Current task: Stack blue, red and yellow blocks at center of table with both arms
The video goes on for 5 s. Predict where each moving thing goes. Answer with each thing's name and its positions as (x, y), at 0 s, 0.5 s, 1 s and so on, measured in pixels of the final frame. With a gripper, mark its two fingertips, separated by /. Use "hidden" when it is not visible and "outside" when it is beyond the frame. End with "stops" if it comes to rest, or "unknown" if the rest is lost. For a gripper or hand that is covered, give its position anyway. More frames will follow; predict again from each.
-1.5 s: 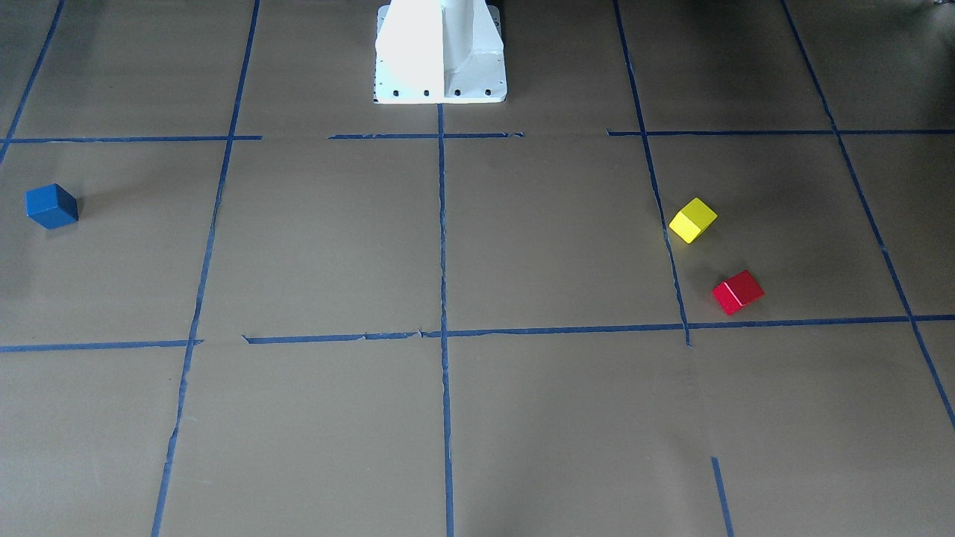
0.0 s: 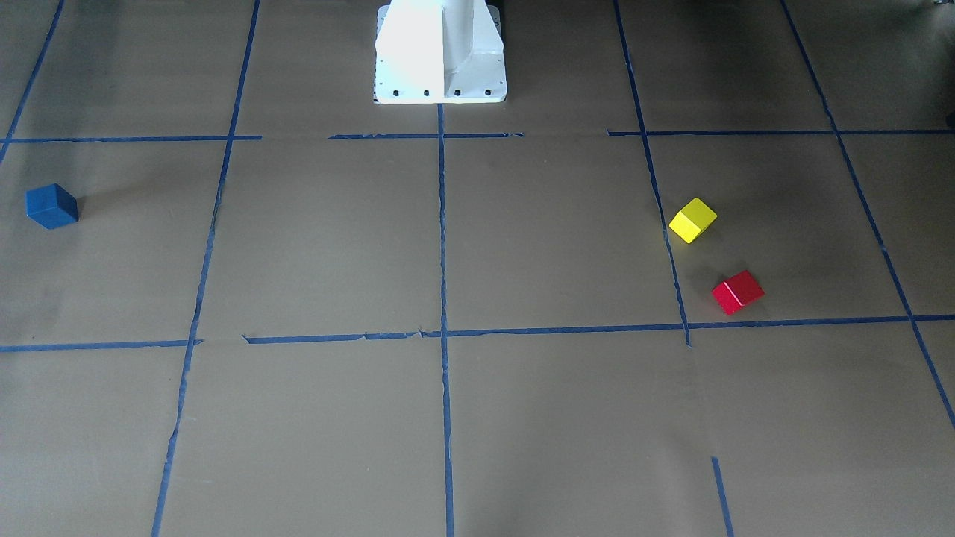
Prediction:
blue block: (52, 206) (52, 206) (52, 206) (55, 207) (57, 208) (137, 222) (264, 244) (391, 265) (452, 257) stops
robot's right gripper: outside (14, 211)/outside (40, 206)/outside (55, 209)/outside (60, 216)/(27, 226) (96, 222)/(63, 230) (233, 260)/(197, 266) (409, 277)/(374, 277) (469, 268)/(437, 267) (463, 269)/(432, 270) (473, 264)/(422, 266)

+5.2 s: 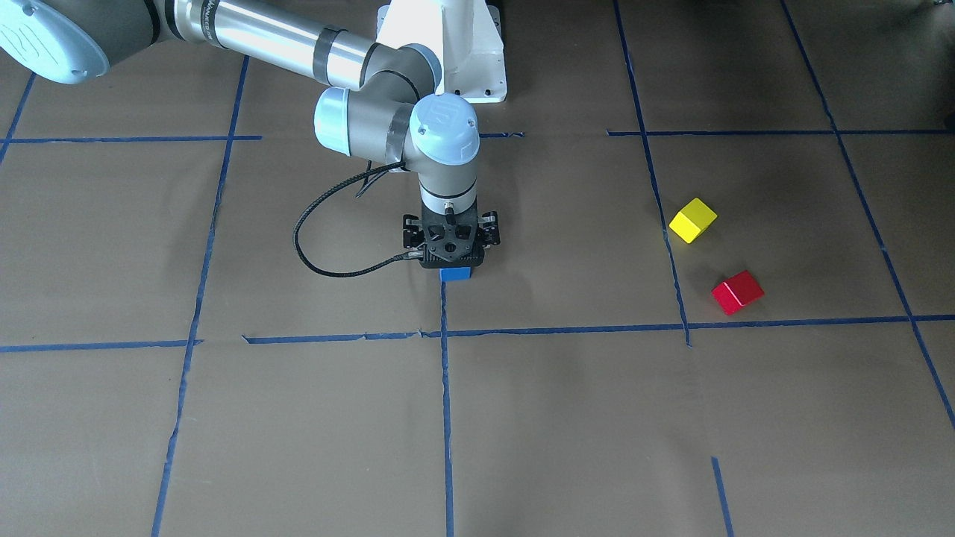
robot's left gripper: outside/(943, 124) outside/(943, 124) outside/(944, 127) outside outside outside/(941, 169) (886, 205)/(833, 188) (799, 215)/(747, 204) (744, 220)/(693, 209) (752, 235)/(706, 243) (752, 264)/(710, 279)
robot's right gripper: (476, 264)/(423, 267) (449, 293)/(387, 299) (278, 339)/(207, 352) (24, 329)/outside outside outside stops

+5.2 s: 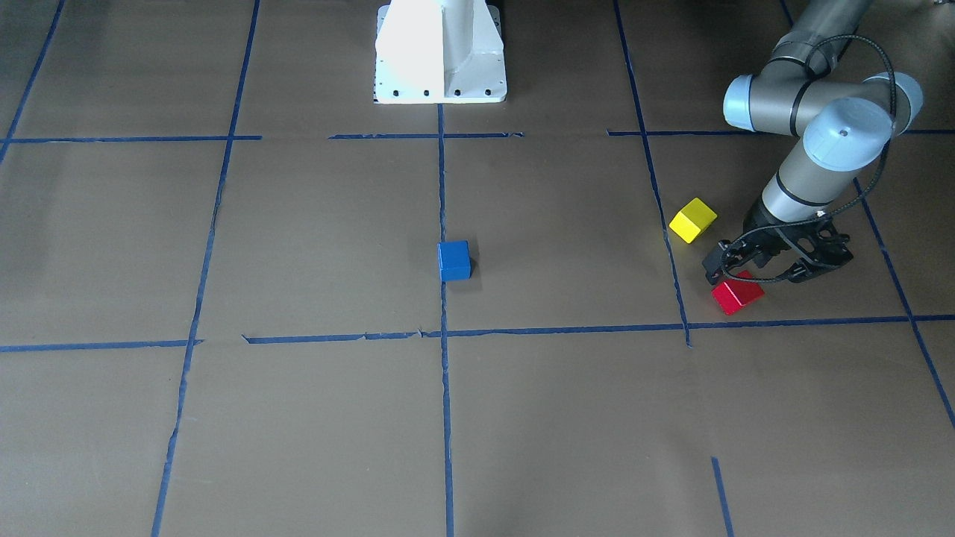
red block: (737, 292) (737, 292) (739, 293) (732, 296) (707, 301) (630, 284) (551, 266) (471, 247) (462, 245) stops
robot's left gripper: (754, 267)/(712, 283) (756, 275)/(714, 292) (755, 288)/(723, 302) (755, 295)/(729, 305) (715, 299)/(684, 307) (592, 277)/(557, 279) (512, 261)/(477, 264) (482, 252)/(449, 256) (476, 250)/(443, 253) (472, 251)/(439, 255) (467, 254)/(434, 258)

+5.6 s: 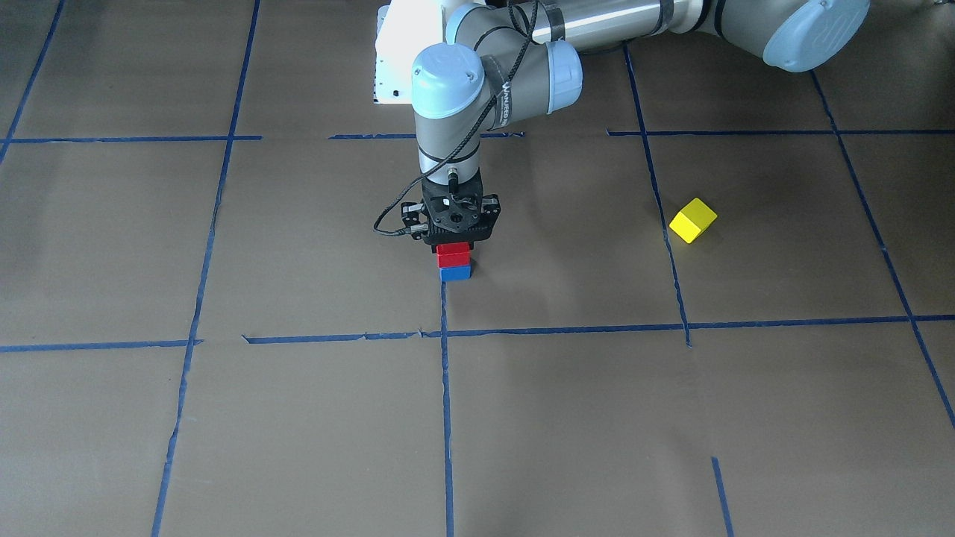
yellow block: (692, 219) (692, 219) (692, 219) (692, 219) (692, 219) (692, 219) (692, 219) (692, 219) (692, 220) (691, 221) (636, 217)
robot's left gripper: (465, 252)/(433, 256) (468, 251)/(432, 255) (476, 247)/(424, 253) (533, 231)/(474, 235) (667, 219)/(608, 211) (732, 194)/(676, 191) (742, 188)/(696, 200) (718, 210)/(678, 225) (708, 215)/(669, 230) (699, 219)/(668, 231) (685, 222)/(662, 231)

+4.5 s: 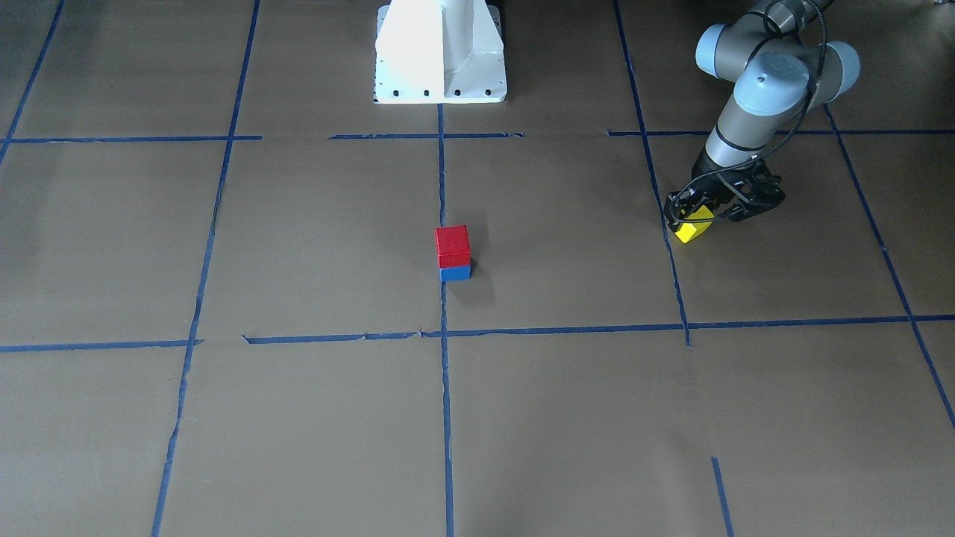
yellow block: (691, 221) (630, 216) (570, 212) (511, 220) (452, 229) stops
robot's left gripper: (698, 221)/(669, 232) (683, 222)/(659, 231) (591, 218)/(562, 224) (501, 221)/(468, 224) (462, 237)/(428, 241) (465, 240)/(431, 244) stops

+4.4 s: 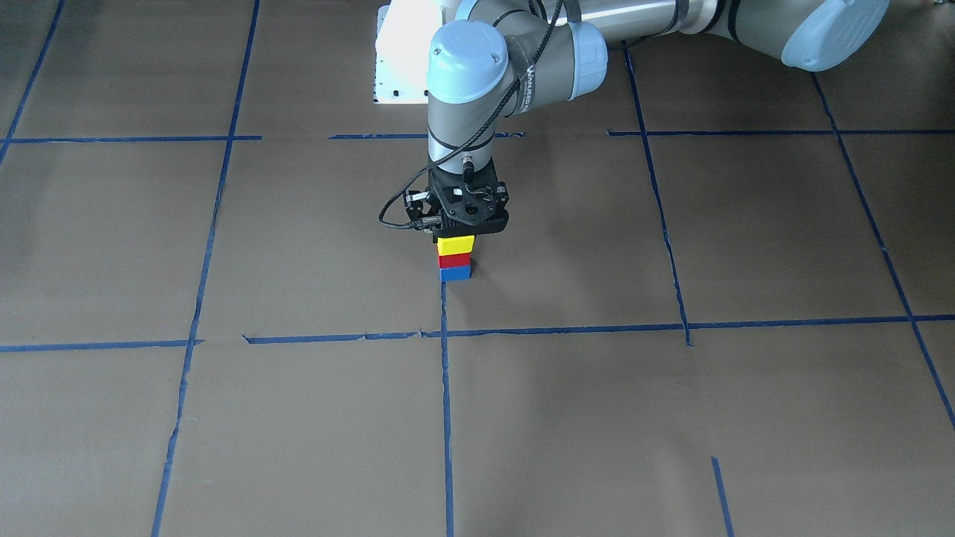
robot's left gripper: (468, 241)/(434, 245) (469, 241)/(435, 246) (472, 240)/(430, 245) (490, 231)/(430, 238) (598, 228)/(535, 227) (805, 231)/(740, 221) outside/(915, 192) outside outside stops

